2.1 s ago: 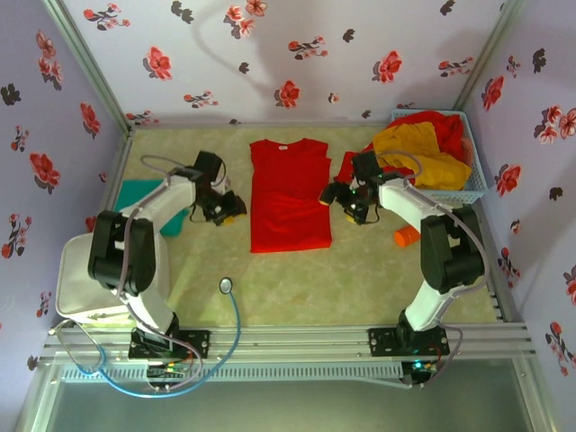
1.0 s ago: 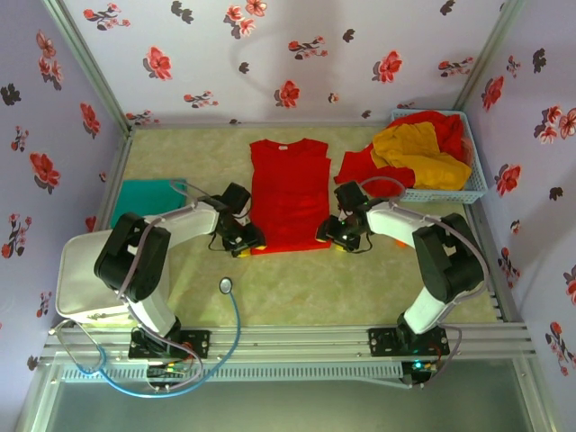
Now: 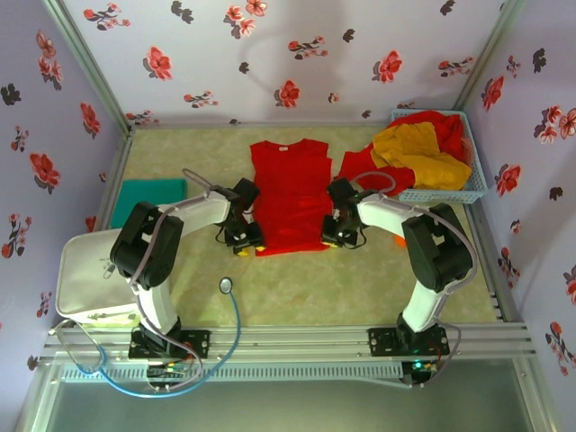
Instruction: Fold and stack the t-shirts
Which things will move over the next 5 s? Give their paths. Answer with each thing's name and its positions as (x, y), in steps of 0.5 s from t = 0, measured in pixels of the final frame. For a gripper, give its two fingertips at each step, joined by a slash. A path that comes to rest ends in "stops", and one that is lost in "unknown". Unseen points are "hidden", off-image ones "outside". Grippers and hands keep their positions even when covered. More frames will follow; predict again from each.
red t-shirt: (291, 196) (293, 202) (295, 208) (297, 214) (299, 220) (300, 211) (300, 206) (300, 203) stops
robot's left gripper: (250, 253)/(261, 249) (253, 253)/(259, 251) (260, 251)/(260, 251) (267, 263)/(267, 263) (263, 240)/(263, 240) (258, 214)/(258, 214) (259, 191)/(259, 191) (259, 188)/(261, 186) (238, 181)/(250, 174) (263, 189)/(273, 183) (248, 218)/(257, 213)
robot's right gripper: (327, 243)/(328, 243) (324, 241)/(324, 241) (326, 241)/(326, 241) (336, 252)/(336, 252) (341, 233)/(341, 233) (336, 209)/(336, 209) (333, 184)/(333, 184) (327, 174)/(328, 175) (318, 158)/(339, 170) (309, 159)/(327, 168) (312, 165)/(325, 170)

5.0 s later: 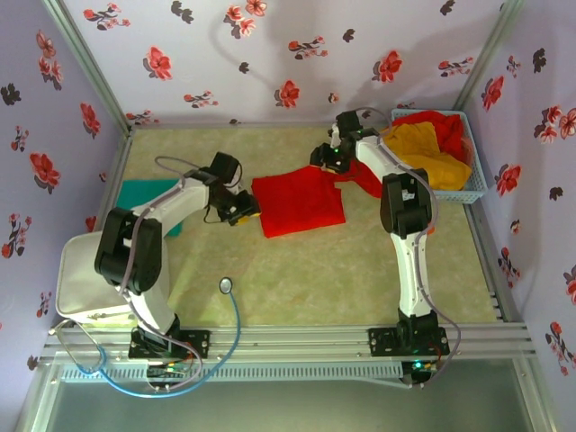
red t-shirt: (299, 201) (299, 201) (301, 201) (305, 201) (308, 202) (308, 203) (308, 203) (308, 216) (311, 221) stops
robot's left gripper: (247, 219)/(257, 214) (244, 231)/(253, 226) (242, 234)/(251, 229) (241, 211)/(250, 206) (247, 209)/(257, 203) (272, 195)/(282, 191) (285, 203)/(293, 200) (280, 224)/(288, 220) (255, 213)/(275, 209) (258, 225)/(277, 222) (261, 226)/(277, 223)
robot's right gripper: (312, 165)/(325, 169) (310, 164)/(316, 166) (314, 169)/(314, 169) (325, 162)/(325, 162) (340, 174)/(346, 177) (335, 171)/(351, 181) (315, 198)/(330, 211) (315, 208)/(331, 219) (318, 215)/(336, 224) stops

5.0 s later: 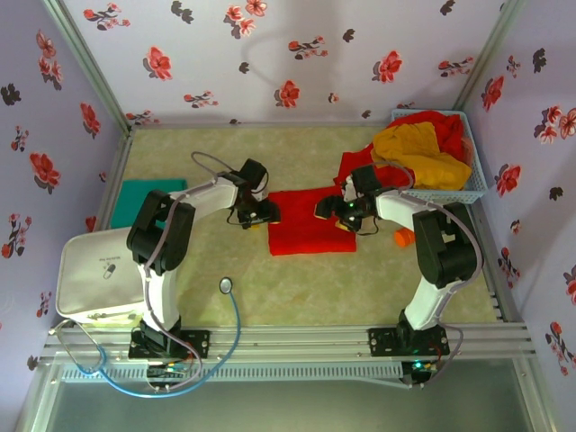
red t-shirt: (311, 221) (311, 221) (311, 221) (291, 218) (270, 215) (249, 212) (216, 205) (182, 199) (165, 196) (160, 195) (155, 195)
robot's left gripper: (261, 226)/(277, 223) (262, 226)/(277, 223) (274, 230)/(290, 227) (279, 229)/(285, 228) (268, 224)/(268, 224) (226, 200)/(227, 200) (185, 182)/(186, 182) (163, 179)/(164, 179) (152, 173)/(153, 173) (140, 176)/(141, 176) (131, 181)/(131, 181)
robot's right gripper: (318, 215)/(336, 224) (318, 214)/(336, 224) (318, 214)/(336, 224) (319, 214)/(336, 224) (328, 206)/(344, 216) (328, 206)/(344, 216) (328, 207)/(343, 218) (327, 210)/(342, 221) stops

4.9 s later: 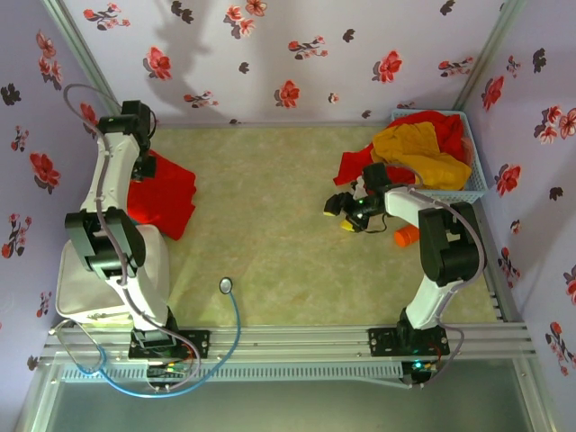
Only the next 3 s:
red t-shirt: (156, 194) (148, 203) (142, 203) stops
robot's left gripper: (132, 179)/(132, 179) (110, 189)/(132, 192) (111, 185)/(148, 183) (146, 211)/(177, 206) (155, 202)/(186, 198) stops
robot's right gripper: (326, 213)/(340, 224) (325, 213)/(339, 224) (336, 203)/(361, 214) (376, 187)/(409, 192) (395, 194)/(426, 201) (392, 196)/(422, 203) (389, 196)/(419, 202)

